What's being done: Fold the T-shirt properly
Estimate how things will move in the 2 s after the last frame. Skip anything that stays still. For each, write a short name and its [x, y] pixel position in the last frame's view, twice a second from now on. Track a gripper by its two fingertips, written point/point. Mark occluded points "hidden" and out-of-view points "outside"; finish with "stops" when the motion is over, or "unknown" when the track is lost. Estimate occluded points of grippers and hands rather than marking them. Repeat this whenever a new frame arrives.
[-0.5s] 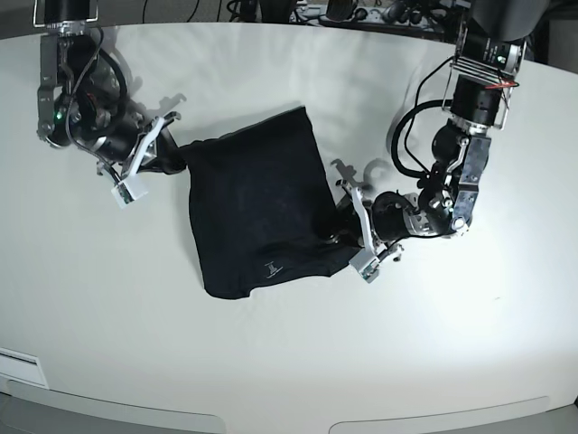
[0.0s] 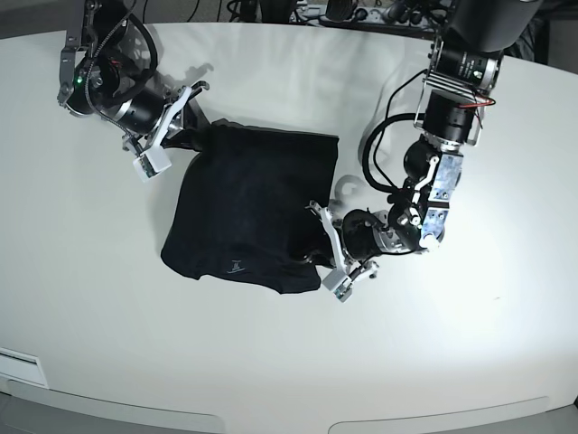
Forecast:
robot's left gripper: [297, 263]/[297, 262] [338, 247]/[338, 247] [416, 199]/[415, 198] [430, 59]/[430, 58] outside
robot's right gripper: [217, 148]/[215, 149] [141, 211]/[140, 212] [106, 147]/[105, 148] [93, 44]/[92, 45] outside

